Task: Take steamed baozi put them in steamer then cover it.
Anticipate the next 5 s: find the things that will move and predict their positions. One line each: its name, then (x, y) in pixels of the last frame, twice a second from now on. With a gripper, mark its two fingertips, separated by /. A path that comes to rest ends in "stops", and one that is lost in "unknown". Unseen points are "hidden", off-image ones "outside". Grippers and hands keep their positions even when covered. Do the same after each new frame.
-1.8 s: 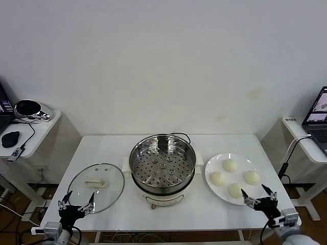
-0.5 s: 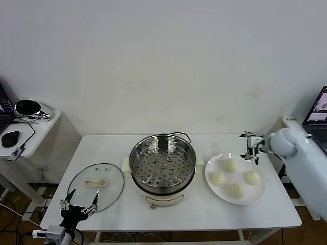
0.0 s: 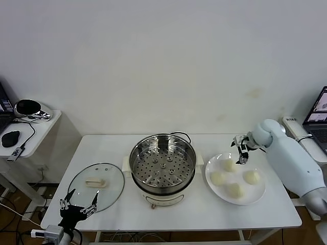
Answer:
white baozi: (230, 165) (230, 165) (230, 165) (230, 165) (231, 158) (221, 142) (197, 129) (176, 132) (168, 138) (163, 143) (159, 148)
robot's left gripper: (76, 188)/(98, 192) (77, 190)/(99, 194) (78, 191)/(100, 195) (78, 193)/(100, 197) (80, 192)/(102, 196) (77, 194)/(100, 197) (73, 193)/(96, 195) (72, 196)/(95, 197) (71, 197)/(94, 198) (72, 197)/(94, 199) (73, 198)/(96, 200)
robot's right gripper: (232, 148)/(236, 164) (231, 155)/(235, 171) (231, 157)/(235, 173) (232, 160)/(234, 172) (235, 153)/(237, 165) (217, 127)/(220, 138) (184, 122)/(189, 132) (167, 129)/(177, 135) (159, 136)/(170, 139) (153, 143)/(165, 146) (153, 147)/(166, 150)

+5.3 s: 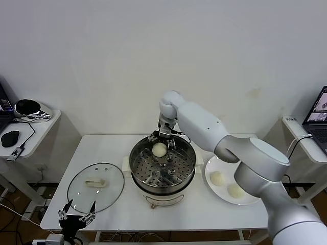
white baozi: (218, 178) (218, 178) (218, 178) (218, 178) (218, 178) (218, 178) (217, 178) (217, 178) (217, 175) (219, 156) (196, 142)
robot's left gripper: (73, 198)/(96, 200) (74, 197)/(96, 199) (77, 198)/(100, 200) (78, 198)/(100, 201) (77, 200)/(100, 202) (78, 200)/(100, 203) (78, 202)/(100, 204) (78, 202)/(100, 204) (79, 202)/(100, 204) (76, 197)/(98, 200) (70, 191)/(93, 194)
robot's right gripper: (152, 144)/(169, 149) (164, 130)/(180, 142) (205, 128)/(212, 145) (224, 151)/(228, 168) (222, 161)/(226, 179) (219, 166)/(222, 183) (217, 169)/(221, 185) (217, 170)/(220, 185) (218, 169)/(220, 181) (217, 145)/(220, 157) (190, 136)/(193, 149)

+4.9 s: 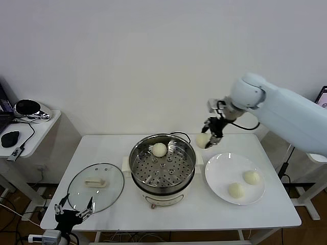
white baozi: (203, 141) (170, 148) (148, 159) (142, 164) stops
robot's left gripper: (70, 192)/(93, 195) (69, 187)/(93, 190) (69, 185)/(93, 188) (72, 186)/(95, 188) (72, 186)/(96, 189) (75, 191)/(99, 192) (76, 197)/(100, 198) (78, 202)/(101, 203) (78, 202)/(101, 203) stops
robot's right gripper: (197, 135)/(200, 148) (165, 145)/(168, 157) (146, 155)/(148, 166) (142, 157)/(144, 170) (149, 146)/(152, 163) (195, 138)/(201, 156) (228, 166)/(236, 185) (236, 178)/(243, 196) (236, 181)/(244, 198) (234, 181)/(241, 198) (237, 182)/(241, 193)

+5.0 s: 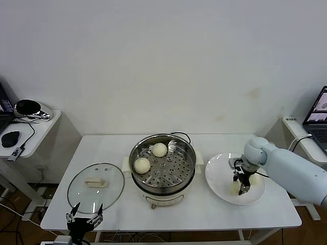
white baozi: (237, 188) (229, 162) (203, 137) (175, 141) (161, 159) (159, 173) (160, 178) stops
robot's left gripper: (81, 201)/(103, 203) (81, 197)/(103, 198) (76, 193)/(99, 193) (73, 194)/(96, 194) (73, 195)/(96, 194) (74, 195)/(97, 195) (75, 196)/(97, 195) (77, 194)/(99, 194) (80, 194)/(102, 195) (81, 198)/(103, 199) (80, 200)/(103, 201)
robot's right gripper: (237, 182)/(241, 193) (227, 154)/(232, 165) (195, 128)/(202, 139) (166, 140)/(179, 146) (154, 160)/(168, 162) (153, 175)/(167, 174) (152, 178)/(170, 178) (158, 151)/(179, 155) (202, 127)/(216, 142) (232, 137)/(240, 154) (242, 154)/(249, 170)

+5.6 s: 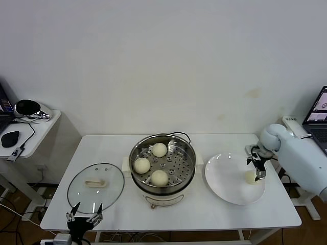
white baozi: (252, 177) (252, 177) (252, 177) (250, 170) (224, 151) (193, 146) (176, 153) (177, 159) (179, 161) stops
robot's left gripper: (81, 201)/(103, 202) (81, 202)/(103, 203) (81, 201)/(102, 202) (83, 198)/(104, 199) (80, 192)/(102, 192) (74, 187)/(96, 187) (73, 187)/(95, 186) (74, 187)/(96, 186) (74, 188)/(96, 187) (76, 189)/(98, 188) (80, 190)/(101, 189)
robot's right gripper: (250, 165)/(256, 181) (251, 167)/(257, 183) (250, 169)/(256, 183) (250, 166)/(254, 176) (221, 144)/(224, 155) (192, 141)/(195, 152) (176, 148)/(179, 159) (177, 153)/(179, 164) (180, 153)/(181, 167) (182, 139)/(183, 156) (201, 110)/(193, 127)

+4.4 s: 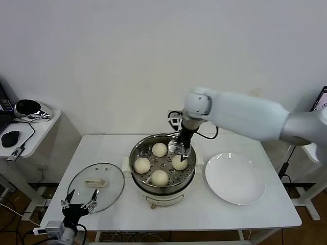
robot's left gripper: (75, 188)/(97, 188) (78, 189)/(100, 189) (82, 189)/(103, 189) (78, 187)/(100, 187) (71, 171)/(92, 177) (89, 168)/(96, 179) (90, 172)/(93, 183) (87, 168)/(90, 180) (90, 166)/(93, 178) (89, 163)/(93, 174) (90, 166)/(93, 174)
robot's right gripper: (181, 143)/(183, 160) (195, 114)/(189, 133) (224, 106)/(208, 118) (263, 145)/(244, 145) (263, 172)/(245, 170) (261, 179)/(243, 177) (259, 182)/(241, 179) (259, 185)/(241, 182) (259, 187)/(240, 184) (259, 189)/(240, 186) (261, 190)/(242, 187)

